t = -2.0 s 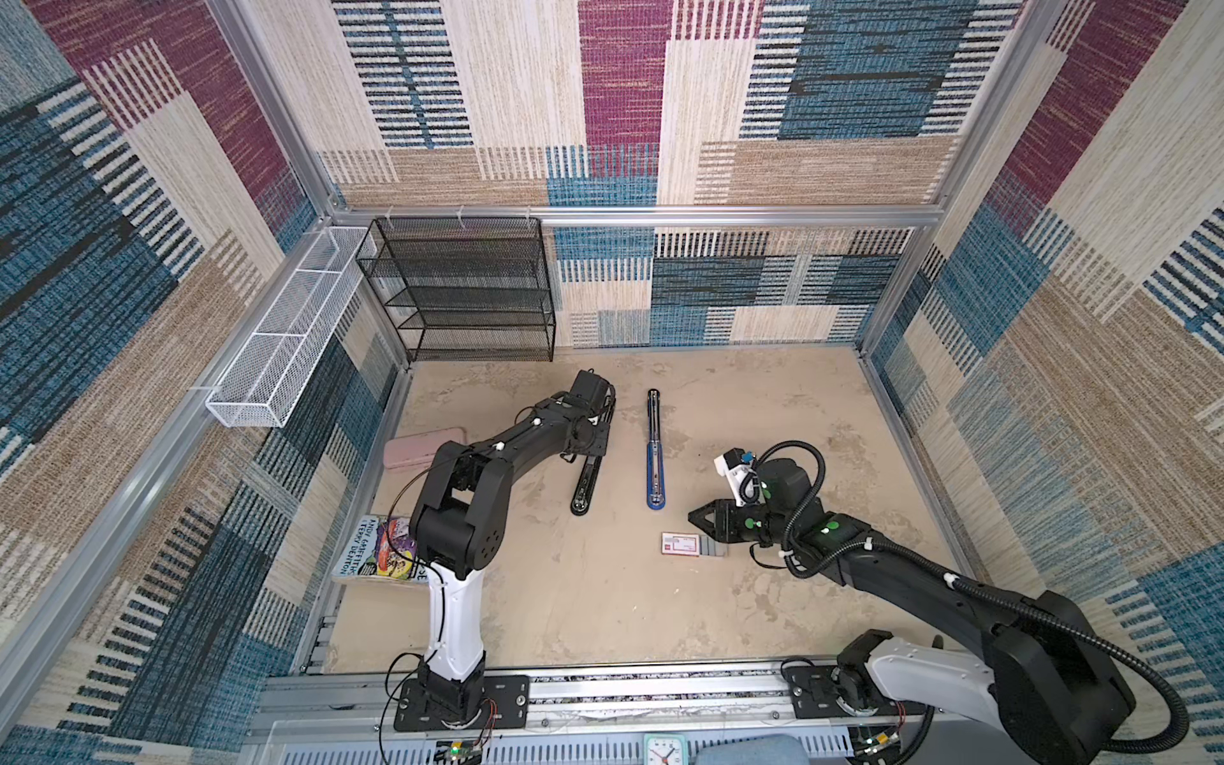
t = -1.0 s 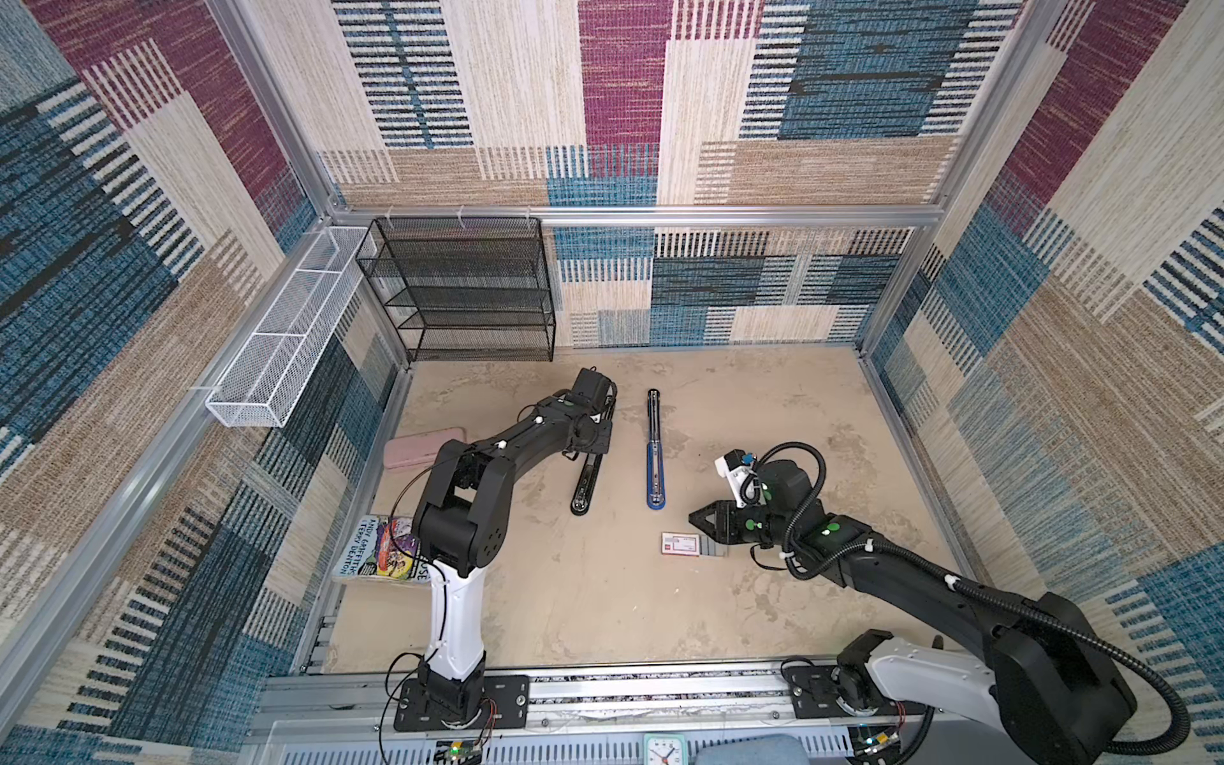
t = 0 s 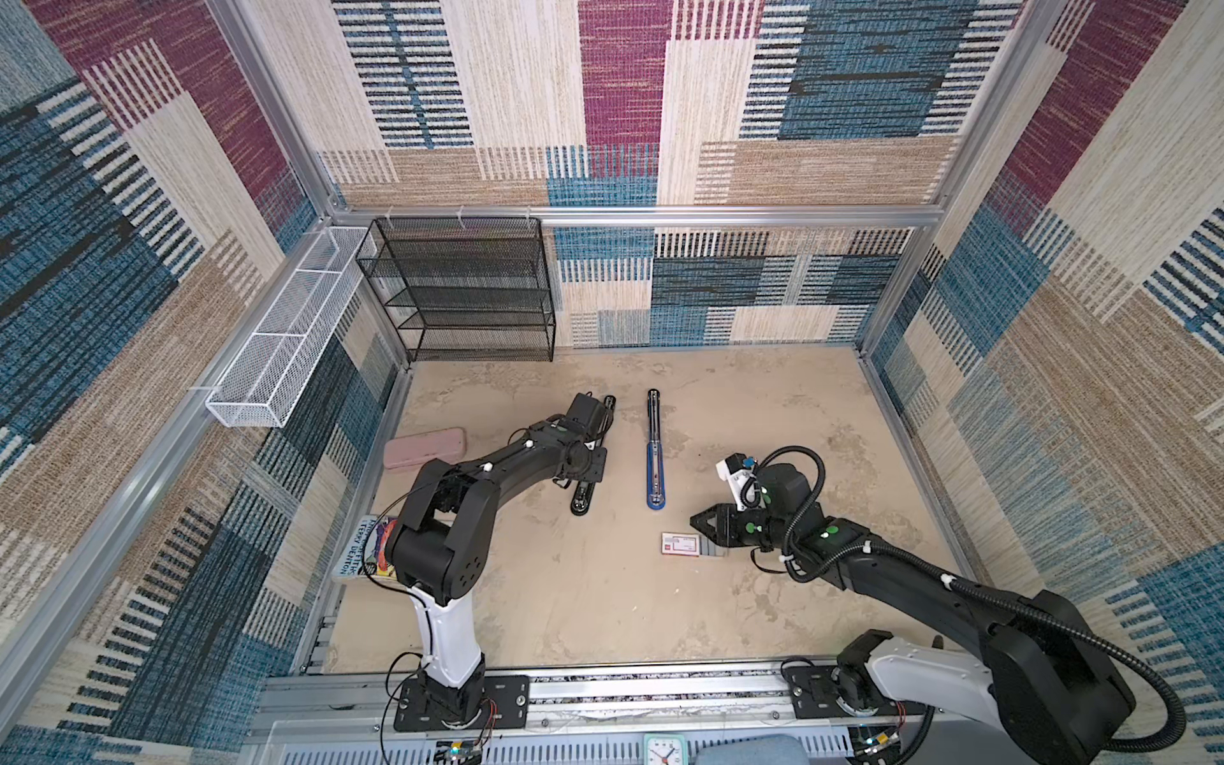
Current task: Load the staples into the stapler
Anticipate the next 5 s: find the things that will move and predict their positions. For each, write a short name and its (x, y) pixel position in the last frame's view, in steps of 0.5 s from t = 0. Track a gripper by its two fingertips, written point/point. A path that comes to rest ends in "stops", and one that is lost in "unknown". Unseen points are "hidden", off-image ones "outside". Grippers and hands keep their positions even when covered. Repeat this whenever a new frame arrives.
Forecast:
black stapler: (595, 455) (591, 459) (591, 459) (590, 462) (586, 478) (582, 494) stops
robot's left gripper: (581, 467)/(589, 468) (565, 476)/(579, 477) (585, 441)/(605, 444) (591, 432)/(605, 436) (589, 449)/(599, 451) (589, 461)/(599, 464) (597, 462)/(607, 465) (596, 461)/(610, 465) (564, 503)/(584, 506) (555, 538)/(576, 539) (564, 539)/(580, 540)
robot's right gripper: (691, 522)/(699, 522) (688, 520)/(695, 520) (685, 512)/(694, 512) (687, 511)/(695, 511) (668, 470)/(679, 471) (628, 430)/(639, 434) (609, 429)/(616, 436) (604, 428)/(608, 432) stops

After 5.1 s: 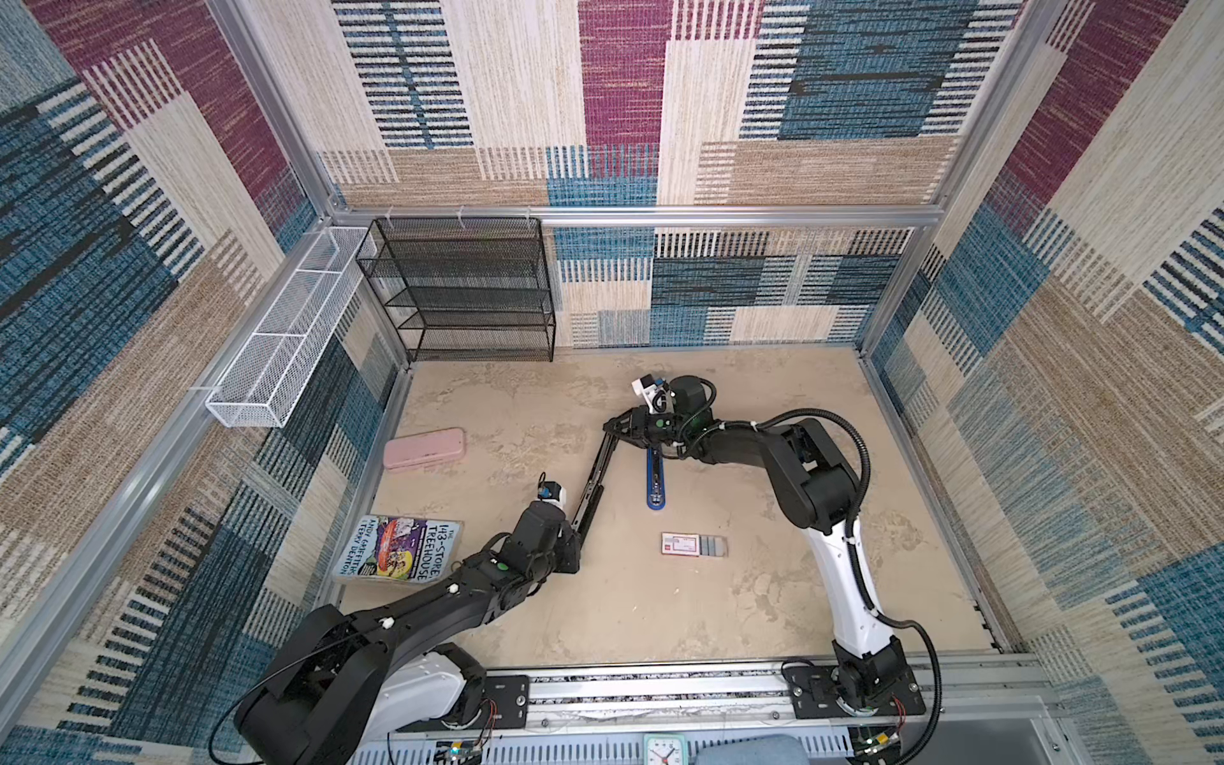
robot's left gripper: (566, 538)/(580, 539) (574, 540)/(581, 541) (573, 538)/(581, 539) (571, 542)/(579, 543) (570, 538)/(578, 540) (570, 533)/(578, 535) (569, 530)/(577, 531) (572, 519)/(580, 521) (576, 496)/(584, 498) stops
robot's right gripper: (604, 426)/(609, 430) (604, 427)/(609, 431) (596, 425)/(603, 424) (587, 437)/(595, 432) (579, 442)/(589, 435) (577, 446)/(587, 438) (573, 449)/(584, 440) (573, 458)/(585, 448) (572, 462)/(586, 451) (568, 471)/(586, 458) (577, 481)/(596, 467)

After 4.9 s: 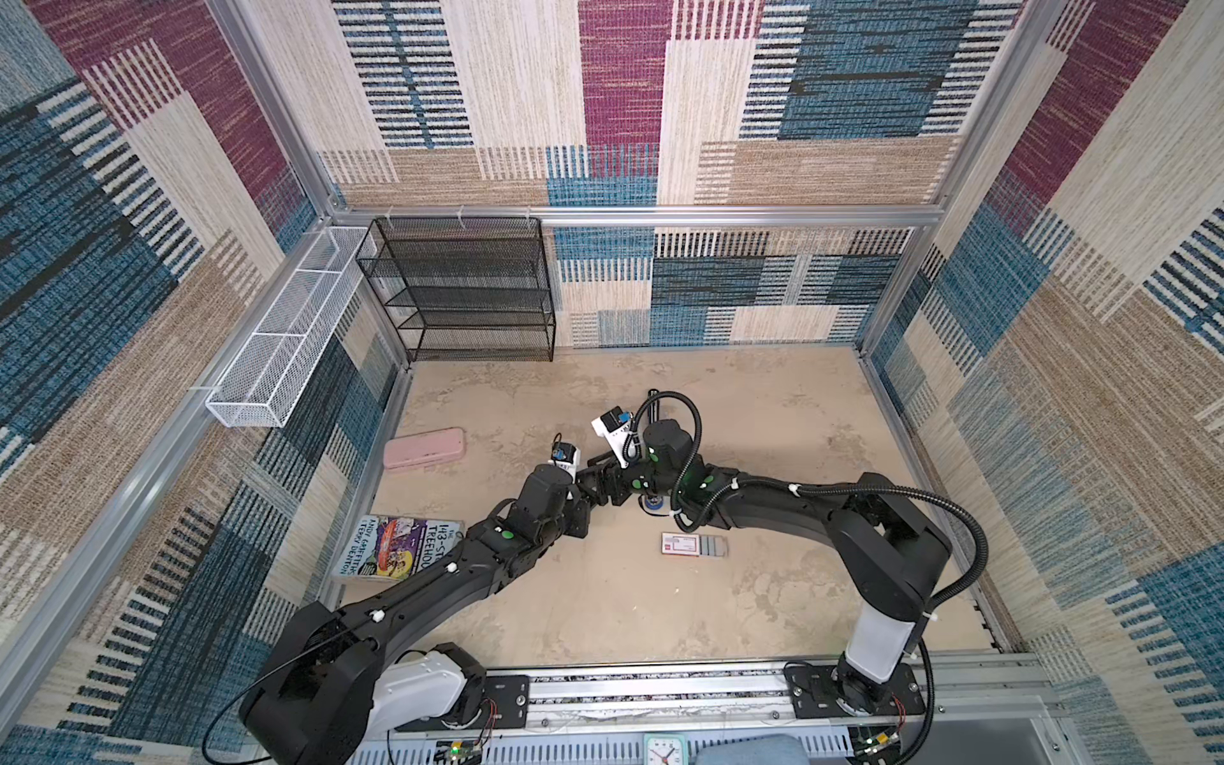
black stapler: (585, 492) (587, 480) (590, 469) (593, 461) (593, 463) (591, 463) (591, 459) (583, 438) stops
robot's left gripper: (576, 495)/(584, 496) (575, 487)/(584, 488) (583, 478)/(595, 480) (566, 488)/(594, 491) (570, 454)/(603, 456) (579, 476)/(591, 478) (580, 478)/(592, 480) (571, 453)/(585, 455) (581, 454)/(606, 458) (635, 467)/(660, 474) (639, 483)/(646, 485)
robot's right gripper: (570, 479)/(588, 465) (634, 485)/(655, 475) (660, 496)/(682, 490) (661, 497)/(683, 491) (665, 501)/(686, 495) (670, 502)/(692, 497) (671, 501)/(692, 495) (671, 499)/(693, 493) (684, 496)/(708, 492) (702, 504)/(729, 504) (703, 509)/(729, 510)

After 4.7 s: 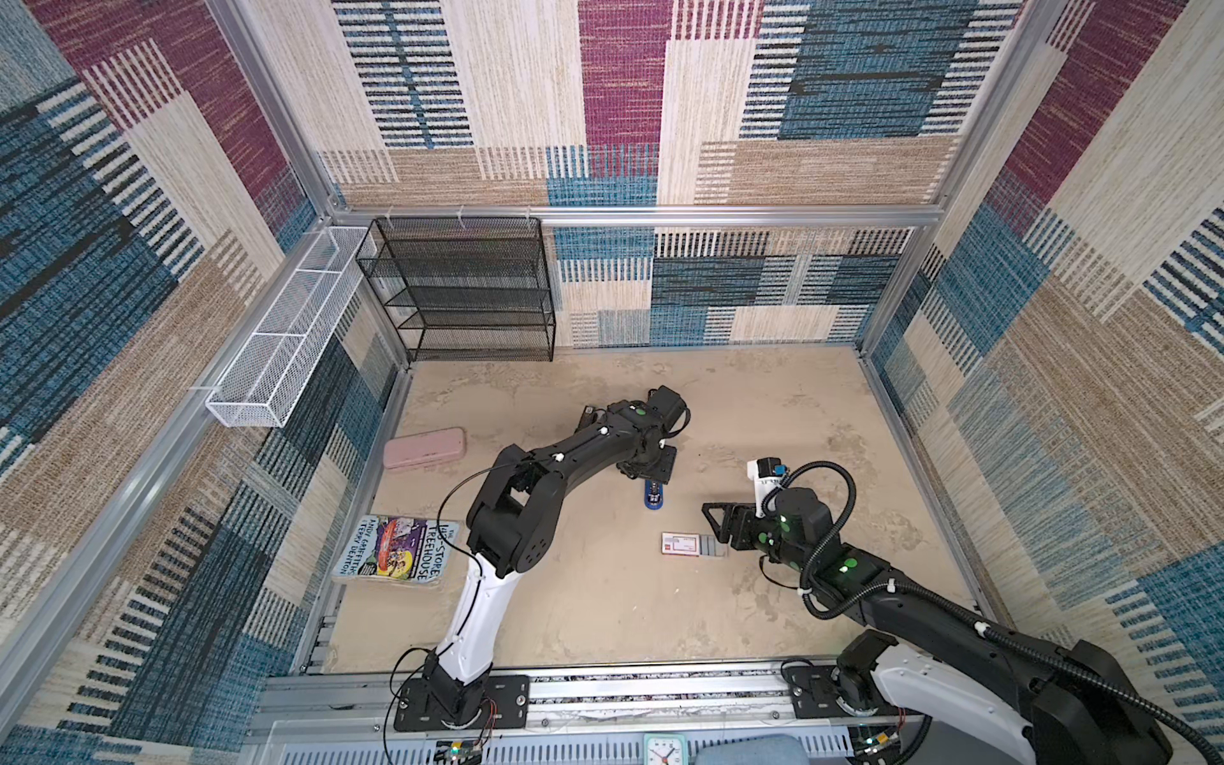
blue stapler: (652, 449) (644, 466) (628, 481) stops
robot's left gripper: (641, 470)/(664, 476) (627, 497)/(634, 499) (591, 515)/(612, 523) (602, 520)/(625, 527) (610, 528)/(632, 533) (636, 518)/(657, 522) (650, 517)/(668, 520) stops
robot's right gripper: (704, 507)/(730, 507) (700, 505)/(726, 506) (696, 496)/(722, 497) (698, 473)/(724, 476) (713, 502)/(733, 506) (721, 525)/(734, 529) (717, 529)/(725, 531) (710, 540)/(718, 542) stops

